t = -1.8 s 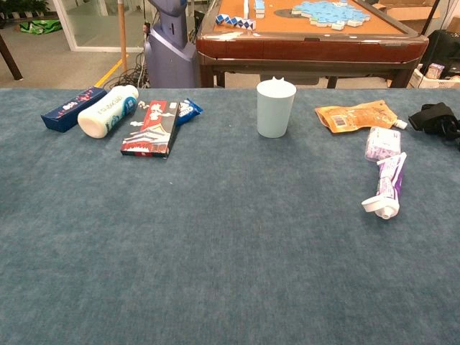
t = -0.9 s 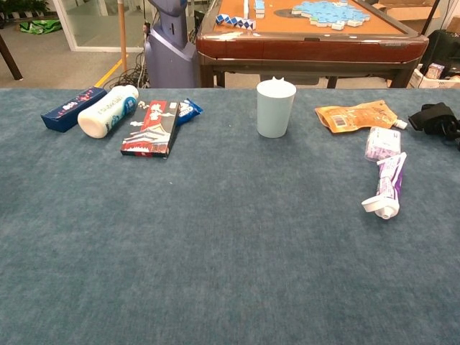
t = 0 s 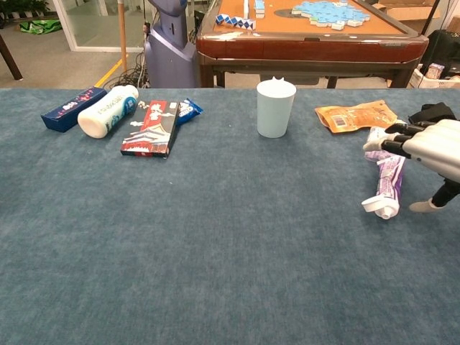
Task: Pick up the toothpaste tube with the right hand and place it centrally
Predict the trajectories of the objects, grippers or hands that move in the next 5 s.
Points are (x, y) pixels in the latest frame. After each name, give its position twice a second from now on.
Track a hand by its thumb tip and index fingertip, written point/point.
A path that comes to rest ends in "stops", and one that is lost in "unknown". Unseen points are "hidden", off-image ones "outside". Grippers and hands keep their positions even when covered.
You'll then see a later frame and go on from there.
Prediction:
purple and white toothpaste tube: (388, 187) (371, 181) (352, 173) (354, 174) (383, 189) (398, 194) (401, 196) (402, 198) (401, 194) (399, 189) (399, 189)
right robot hand: (410, 208)/(364, 148) (370, 202)/(328, 142) (330, 185)/(298, 125) (359, 196)/(330, 144) (387, 210)/(356, 157) (398, 205)/(366, 151) (407, 204)/(371, 153) (415, 206)/(375, 158) (403, 207)/(370, 167) (391, 202)/(371, 172) (397, 200)/(385, 175)

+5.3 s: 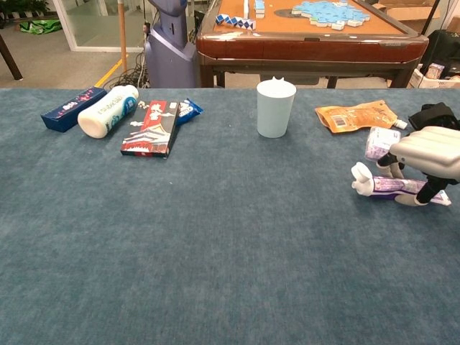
purple and white toothpaste tube: (399, 189) (397, 181) (357, 164) (307, 170) (263, 178) (252, 178) (245, 167) (241, 167) (214, 170) (171, 172) (144, 167)
left robot hand: outside outside (0, 126)/(40, 73) (65, 153)/(120, 108) (129, 179)/(190, 138) (144, 193)/(200, 156) (134, 196)/(188, 158) (114, 154)/(159, 125) (76, 37)/(119, 62) (92, 27)/(133, 51) (116, 35)/(154, 55)
right robot hand: (396, 198)/(391, 177) (391, 189)/(388, 167) (354, 173)/(346, 152) (303, 178)/(291, 158) (261, 187)/(250, 166) (249, 186)/(241, 165) (244, 175)/(236, 153) (240, 175)/(232, 152) (212, 178)/(209, 153) (167, 180)/(169, 151) (137, 175)/(143, 147)

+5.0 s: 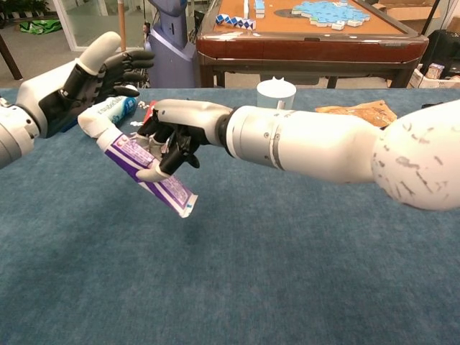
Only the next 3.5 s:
purple and white toothpaste tube: (144, 167) (137, 175) (128, 172) (133, 173) (164, 174) (198, 178) (183, 203) (183, 203)
left robot hand: (116, 35)/(154, 55) (130, 39)/(165, 52) (140, 50)/(173, 59) (138, 54)/(169, 60) (113, 51)/(148, 56) (78, 45)/(116, 51) (61, 63)/(93, 49) (32, 117)/(45, 37)
right robot hand: (137, 175)/(143, 147) (130, 184)/(138, 152) (120, 179)/(130, 149) (124, 180)/(134, 150) (159, 182)/(160, 153) (201, 176)/(187, 144) (241, 154)/(205, 101) (347, 124)/(316, 79)

